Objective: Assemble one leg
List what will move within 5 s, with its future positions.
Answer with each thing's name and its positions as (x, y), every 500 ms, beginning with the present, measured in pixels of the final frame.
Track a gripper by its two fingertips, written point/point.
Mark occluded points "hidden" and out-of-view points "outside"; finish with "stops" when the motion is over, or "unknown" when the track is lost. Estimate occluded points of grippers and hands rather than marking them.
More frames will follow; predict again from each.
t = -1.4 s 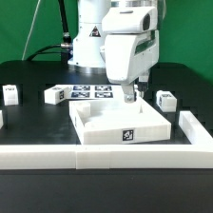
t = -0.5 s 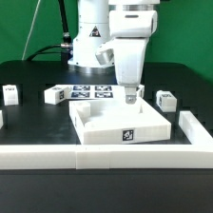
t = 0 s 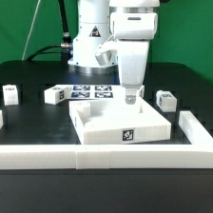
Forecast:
white square tabletop: (116, 119) (116, 119) (116, 119) (116, 119) (116, 121) (120, 123) (130, 126) (141, 129) (146, 130) stops
gripper: (131, 102)/(130, 91) (128, 103)/(121, 93) (115, 108)/(107, 98) (115, 114)/(110, 104) (113, 110)/(112, 108) (113, 110)/(113, 109) (132, 115)/(131, 114) (145, 117)/(144, 116) (146, 121)/(143, 113) (147, 123)/(142, 112) (151, 94)/(149, 87)

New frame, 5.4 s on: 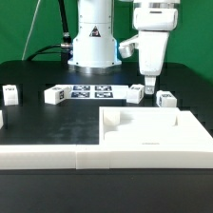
white table leg with tags: (166, 101) (166, 101) (166, 101) (166, 101) (166, 101) (166, 101) (166, 101) (168, 101) (167, 94) (169, 86) (171, 79)
gripper: (150, 92)/(151, 85) (149, 91)/(167, 86) (153, 93)/(180, 89) (156, 96)/(184, 93) (153, 97)/(180, 95) (153, 93)/(180, 91) (153, 98)/(178, 97) (159, 98)/(172, 98) (160, 98)/(171, 97) (157, 64)/(169, 63) (159, 69)/(172, 69)

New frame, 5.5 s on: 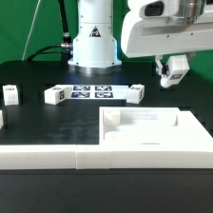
white table leg with tags: (174, 71) (174, 73) (180, 78) (186, 85) (189, 103) (188, 113) (185, 114) stops
gripper: (164, 73)/(177, 71) (164, 76)/(178, 74) (170, 83)/(185, 82) (173, 89)/(188, 87) (178, 109)/(194, 107) (176, 119)/(192, 116) (170, 120)/(195, 117) (165, 121)/(200, 116) (167, 110)/(202, 106) (168, 104)/(203, 99) (165, 106)/(201, 99)

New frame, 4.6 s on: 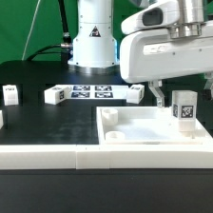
gripper: (168, 106)/(203, 100) (167, 107)/(203, 100) (176, 106)/(193, 103) (176, 106)/(194, 105) (176, 105)/(193, 108) (177, 103)/(190, 109) (173, 101)/(205, 110) (170, 104)/(211, 104) (170, 110)/(207, 103) (178, 109)/(194, 105) (175, 109)/(193, 108)

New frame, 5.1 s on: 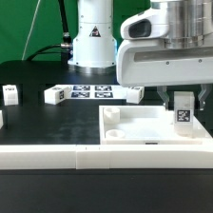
white table leg with tags: (184, 115) (184, 116) (186, 117) (185, 117) (185, 117) (185, 117) (184, 117) (186, 117) (188, 118) stops
gripper: (174, 109)/(193, 109) (175, 109)/(190, 112) (181, 108)/(189, 113) (174, 105)/(200, 114) (165, 106)/(206, 109) (164, 109)/(204, 107) (175, 108)/(194, 108) (177, 108)/(194, 111) (183, 107)/(191, 113) (184, 108)/(189, 114) (175, 106)/(203, 117)

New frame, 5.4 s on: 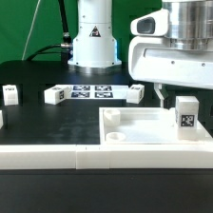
gripper: (171, 108)/(210, 114) (166, 111)/(208, 112) (174, 111)/(199, 111) (176, 111)/(195, 113) (180, 110)/(193, 115) (185, 110)/(190, 116) (180, 107)/(196, 118) (173, 109)/(210, 117) (167, 112)/(209, 115) (166, 113)/(208, 113) (177, 113)/(196, 113)

